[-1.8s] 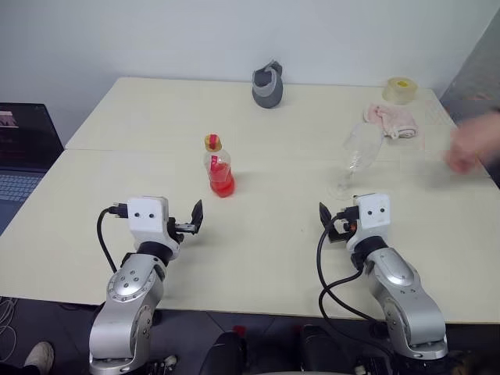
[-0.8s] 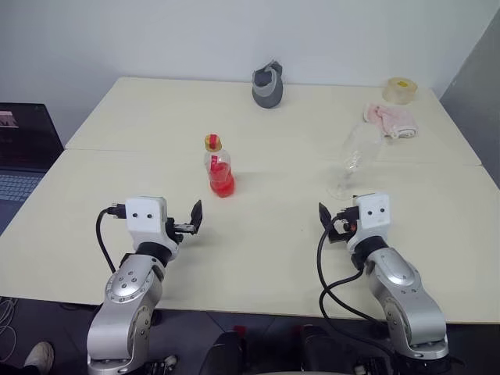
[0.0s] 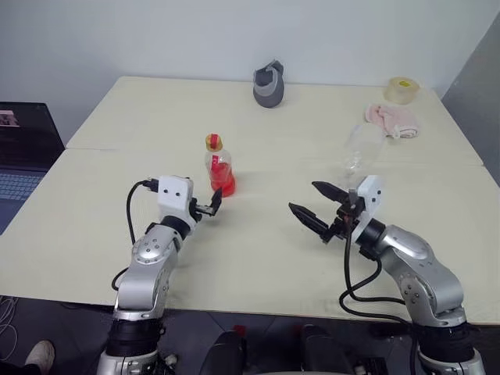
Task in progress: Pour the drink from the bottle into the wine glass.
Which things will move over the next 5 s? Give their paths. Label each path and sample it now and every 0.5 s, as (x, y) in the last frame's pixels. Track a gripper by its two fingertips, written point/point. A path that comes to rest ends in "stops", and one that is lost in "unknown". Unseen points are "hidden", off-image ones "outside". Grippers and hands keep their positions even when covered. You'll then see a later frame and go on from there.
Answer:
plastic bottle of red drink: (219, 167) (219, 167) (219, 167) (218, 167) (237, 160) (256, 164) (261, 173) (259, 173) (256, 173) (252, 179) (239, 177)
yellow bottle cap with red tape: (212, 141) (212, 141) (212, 141) (210, 141) (231, 130) (255, 133) (263, 142) (259, 141) (255, 141) (247, 144) (231, 142)
left gripper: (187, 178)/(221, 187) (198, 169)/(231, 177) (205, 161)/(238, 168) (208, 159)/(236, 163) (229, 151)/(251, 162) (252, 155)/(272, 170) (261, 164)/(279, 179) (259, 164)/(277, 179) (257, 164)/(274, 179) (260, 171)/(275, 185) (245, 167)/(262, 181)
right gripper: (288, 204)/(312, 183) (287, 202)/(310, 181) (289, 200)/(312, 180) (288, 197)/(313, 176) (265, 164)/(290, 141) (244, 139)/(269, 118) (239, 135)/(261, 118) (237, 137)/(252, 122) (235, 139)/(243, 127) (226, 159)/(223, 137) (235, 159)/(237, 125)

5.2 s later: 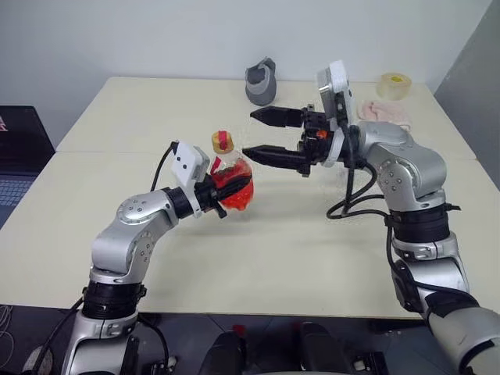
plastic bottle of red drink: (231, 173) (243, 159) (245, 161) (240, 170) (235, 181) (236, 187) (235, 172) (243, 169) (245, 171) (234, 173) (234, 172)
yellow bottle cap with red tape: (222, 141) (237, 127) (239, 129) (235, 137) (229, 148) (229, 154) (228, 140) (237, 137) (241, 140) (230, 138) (230, 136)
left gripper: (234, 162)/(252, 176) (241, 149)/(261, 162) (241, 152)/(261, 164) (241, 161)/(259, 174) (241, 172)/(257, 186) (241, 178)/(258, 192) (236, 162)/(255, 175) (240, 159)/(260, 172) (242, 161)/(262, 173) (234, 165)/(252, 178) (235, 163)/(253, 177)
right gripper: (242, 151)/(250, 114) (221, 124)/(246, 96) (218, 134)/(243, 107) (217, 143)/(230, 123) (215, 157)/(215, 139) (228, 168)/(224, 136) (227, 146)/(240, 116) (213, 135)/(236, 108) (216, 141)/(237, 113) (247, 138)/(263, 107) (238, 138)/(250, 105)

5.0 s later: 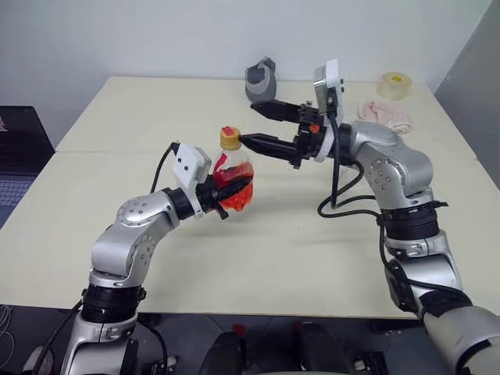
plastic bottle of red drink: (234, 172) (242, 169) (243, 169) (244, 169) (244, 169) (245, 170) (245, 170) (245, 170) (245, 171) (246, 172) (245, 177)
yellow bottle cap with red tape: (230, 136) (240, 133) (240, 135) (241, 135) (241, 134) (242, 133) (243, 133) (244, 134) (244, 134) (245, 134) (271, 148)
left gripper: (235, 163)/(253, 177) (244, 161)/(262, 175) (245, 162)/(262, 175) (245, 162)/(262, 175) (245, 161)/(263, 174) (245, 161)/(263, 174) (245, 162)/(263, 175) (246, 162)/(264, 175) (246, 162)/(264, 175) (247, 163)/(265, 176) (246, 167)/(264, 180)
right gripper: (238, 138)/(250, 105) (215, 130)/(234, 102) (224, 131)/(242, 103) (240, 136)/(256, 108) (233, 142)/(247, 114) (223, 142)/(236, 118) (223, 141)/(231, 124) (220, 142)/(233, 116) (220, 134)/(229, 116) (224, 134)/(229, 118) (251, 147)/(255, 134)

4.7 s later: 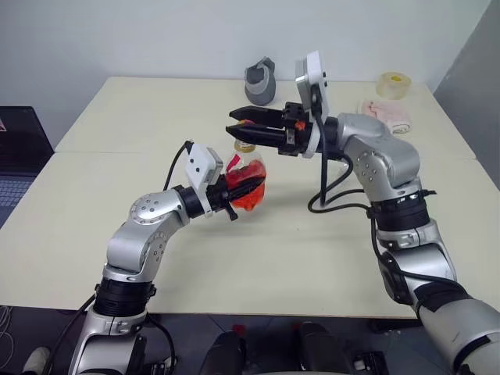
plastic bottle of red drink: (246, 174) (243, 179) (243, 180) (245, 177) (247, 174) (236, 168) (199, 153) (164, 146) (157, 156) (160, 163) (164, 165)
yellow bottle cap with red tape: (246, 129) (287, 160) (334, 187) (342, 199) (351, 211) (354, 217) (353, 217) hidden hidden hidden hidden
left gripper: (248, 164)/(266, 177) (245, 168)/(263, 182) (245, 170)/(262, 184) (246, 167)/(264, 181) (248, 164)/(266, 178) (235, 158)/(255, 170) (192, 144)/(215, 152) (154, 141)/(178, 142) (146, 150)/(171, 151) (151, 157)/(176, 158) (150, 164)/(181, 166)
right gripper: (226, 128)/(229, 114) (268, 159)/(273, 147) (316, 183)/(325, 175) (327, 192)/(340, 187) (339, 201)/(354, 198) (333, 206)/(357, 197) (292, 206)/(313, 183) (252, 195)/(270, 165) (247, 186)/(268, 158) stops

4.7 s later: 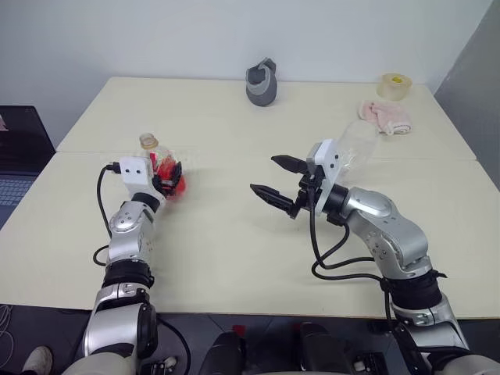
clear wine glass: (355, 159) (355, 159) (355, 159) (355, 159) (355, 159) (355, 159) (355, 159) (347, 157) (317, 150) (278, 156) (270, 161)
left gripper: (150, 159)/(180, 161) (149, 168)/(182, 170) (149, 177)/(184, 179) (172, 195)/(206, 204) (203, 206)/(230, 232) (209, 201)/(233, 233) (212, 197)/(237, 230) (214, 195)/(238, 227) (190, 206)/(217, 232) (151, 221)/(185, 240) (149, 209)/(185, 228)
right gripper: (250, 184)/(271, 158) (250, 185)/(271, 158) (251, 186)/(271, 159) (270, 197)/(292, 172) (305, 193)/(334, 179) (317, 189)/(349, 178) (321, 178)/(354, 171) (329, 173)/(344, 169) (301, 168)/(310, 165) (265, 174)/(273, 170) (261, 181)/(272, 174)

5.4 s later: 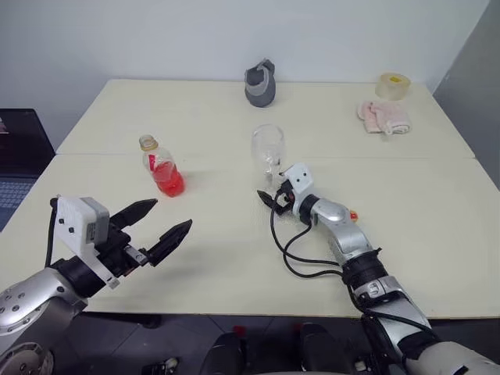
plastic bottle of red drink: (168, 164) (168, 164) (168, 164) (168, 164) (170, 164) (174, 164) (178, 161) (212, 130) (233, 114) (230, 107) (227, 102)
left gripper: (158, 200)/(192, 220) (145, 203)/(182, 213) (141, 186)/(178, 191) (144, 174)/(179, 179) (153, 162)/(188, 167) (165, 158)/(192, 163) (169, 153)/(193, 158) (204, 124)/(225, 133) (227, 109)/(243, 123) (227, 98)/(237, 117) (228, 89)/(228, 113)
right gripper: (257, 191)/(280, 173) (286, 213)/(307, 189) (274, 215)/(290, 183) (274, 214)/(290, 181) (276, 214)/(292, 182) (277, 213)/(294, 182) (277, 210)/(295, 180) (282, 174)/(304, 148) (281, 153)/(306, 129) (277, 148)/(303, 124) (275, 147)/(301, 124)

